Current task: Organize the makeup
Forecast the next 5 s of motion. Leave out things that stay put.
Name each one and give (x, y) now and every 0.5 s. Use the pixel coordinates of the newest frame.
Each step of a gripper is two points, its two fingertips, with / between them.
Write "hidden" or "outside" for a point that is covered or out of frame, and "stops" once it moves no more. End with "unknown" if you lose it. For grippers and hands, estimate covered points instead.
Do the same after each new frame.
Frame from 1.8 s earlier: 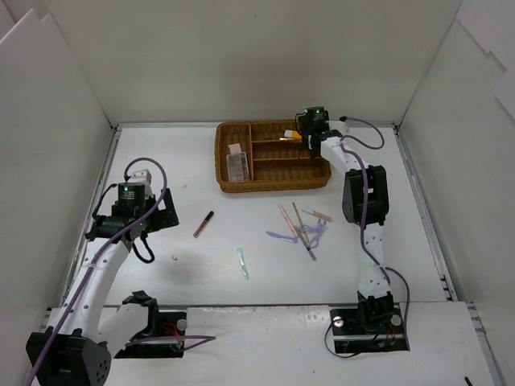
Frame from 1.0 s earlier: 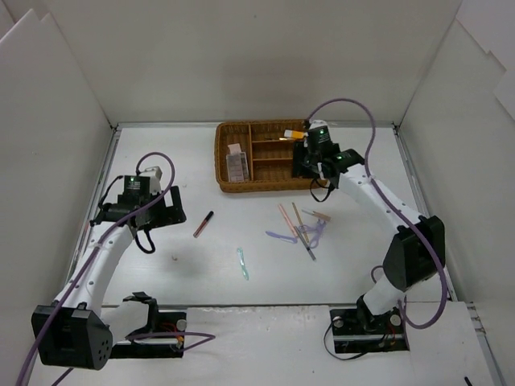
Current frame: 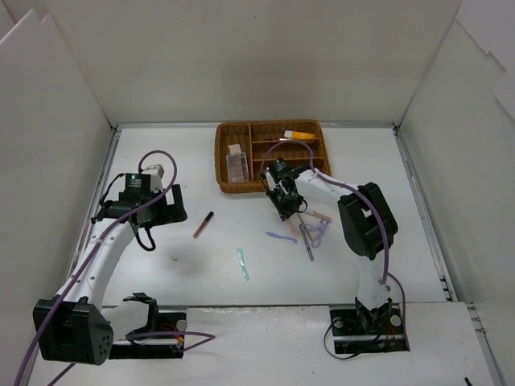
pale pink makeup stick: (290, 221) (289, 166) (297, 142) (290, 146) (287, 152) stops
red lip gloss with black cap: (204, 224) (204, 224) (204, 224) (204, 224) (204, 224) (204, 224) (204, 224) (204, 224) (204, 224) (213, 222) (232, 211)
robot's left gripper: (160, 220)/(187, 216) (159, 220)/(186, 216) (158, 220)/(186, 216) (158, 220)/(186, 216) (158, 220)/(186, 216) (158, 220)/(186, 216) (161, 221)/(186, 217) (183, 218)/(199, 217) (198, 222)/(208, 223) (209, 224)/(209, 224) (233, 211)/(234, 211)
robot's right gripper: (283, 219)/(284, 219) (271, 169)/(272, 168) (299, 131)/(300, 132) (295, 137)/(296, 139) (291, 147)/(292, 150) (290, 146)/(295, 153) (301, 175)/(309, 176) (302, 179)/(311, 179) (308, 188)/(316, 188) (315, 193)/(325, 193) (314, 203)/(324, 202)

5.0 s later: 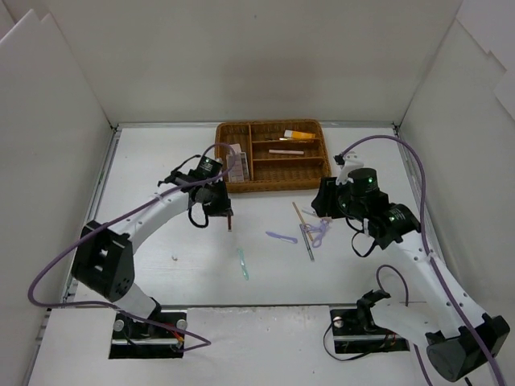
red lip gloss with black cap: (229, 216) (266, 155) (273, 147) (271, 143) (271, 151) (272, 155) stops
gray makeup pencil: (307, 243) (307, 243) (307, 243) (307, 243) (307, 243) (307, 243) (307, 243) (307, 243) (306, 242) (299, 233) (294, 179)
robot's left gripper: (231, 214)/(232, 214) (270, 151)/(271, 150) (274, 145)/(275, 144) (273, 141)/(273, 140) (275, 145)/(275, 140) (274, 148)/(276, 139) (231, 147)/(252, 134) (165, 204)/(192, 199) (154, 210)/(182, 205) stops
robot's right gripper: (313, 203)/(323, 202) (327, 202)/(339, 202) (343, 206)/(358, 207) (347, 211)/(363, 212) (348, 213)/(365, 214) (346, 217)/(362, 217) (325, 219)/(338, 217) (305, 238)/(312, 237) (302, 246)/(307, 245) (299, 243)/(299, 243) (291, 170)/(292, 170)

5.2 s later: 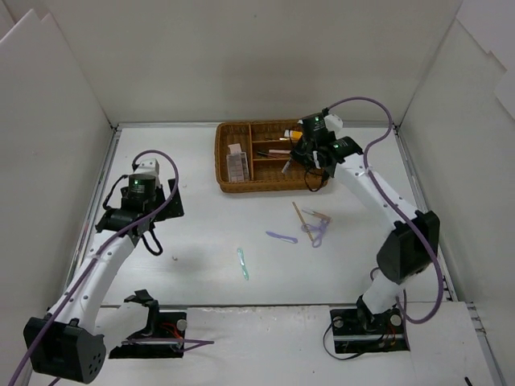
gray makeup pencil: (293, 158) (287, 147) (288, 150) (290, 153) stops
thin gold makeup pencil: (303, 221) (303, 221) (303, 221) (303, 221) (303, 221) (303, 221) (294, 221) (291, 183) (291, 146) (288, 145) (288, 150)
robot's right gripper: (291, 156)/(291, 156) (287, 143)/(287, 144) (292, 144)/(293, 149) (299, 155)/(304, 160) (302, 206)/(310, 205) (298, 227)/(304, 224) (295, 229)/(295, 229) (286, 184)/(286, 184) (288, 143)/(288, 144) (281, 148)/(281, 148) (286, 140)/(289, 147)

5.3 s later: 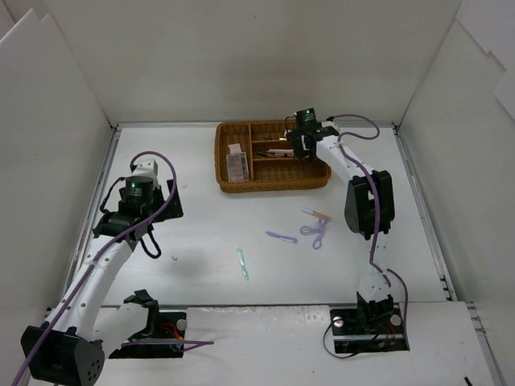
peach concealer tube with silver cap: (317, 215) (317, 215) (317, 215) (317, 215) (317, 215) hidden hidden hidden hidden (285, 152) (285, 152)
purple eyelash curler: (315, 233) (315, 233) (315, 233) (315, 233) (301, 255) (295, 265) stops
robot's right gripper: (289, 141)/(293, 149) (319, 172)/(329, 173) (317, 207)/(325, 202) (310, 217)/(317, 211) (313, 218)/(314, 217) (305, 180)/(306, 178) (284, 146)/(284, 145) (282, 147)/(282, 145) (281, 147)/(282, 138) (302, 145)/(312, 138) (310, 239)/(320, 237)

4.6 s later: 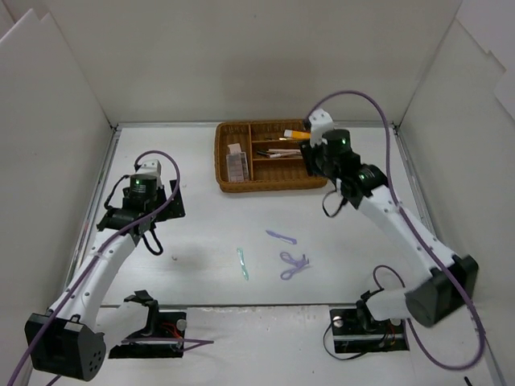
purple eyelash curler: (295, 265) (295, 265) (295, 265) (294, 265) (294, 265) (291, 256) (292, 196) (293, 169) (299, 169) stops
robot's right gripper: (307, 159)/(318, 154) (310, 245)/(319, 244) (305, 257)/(313, 255) (301, 255)/(307, 253) (301, 257)/(305, 256) (301, 255)/(301, 255) (300, 187)/(300, 187) (304, 161)/(304, 161) (305, 162)/(309, 160) (304, 171)/(312, 166) (280, 233)/(287, 226)

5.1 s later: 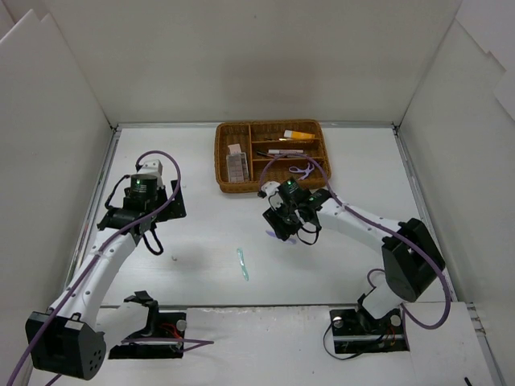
purple eyebrow razor: (282, 237) (282, 237) (281, 237) hidden hidden (278, 174) hidden (278, 174) stops
mint green eyebrow razor: (243, 264) (243, 264) (243, 264) (243, 264) (243, 264) (243, 264) (243, 264) (243, 264) (243, 264) (246, 258) (269, 222)
robot's right gripper: (279, 236)/(285, 229) (278, 243)/(285, 236) (282, 243)/(282, 242) (273, 188)/(274, 187) (282, 171)/(282, 170) (281, 167)/(283, 161) (262, 187)/(270, 180) (233, 244)/(244, 237) (236, 258)/(244, 254) (239, 260)/(239, 260) (266, 218)/(267, 218)

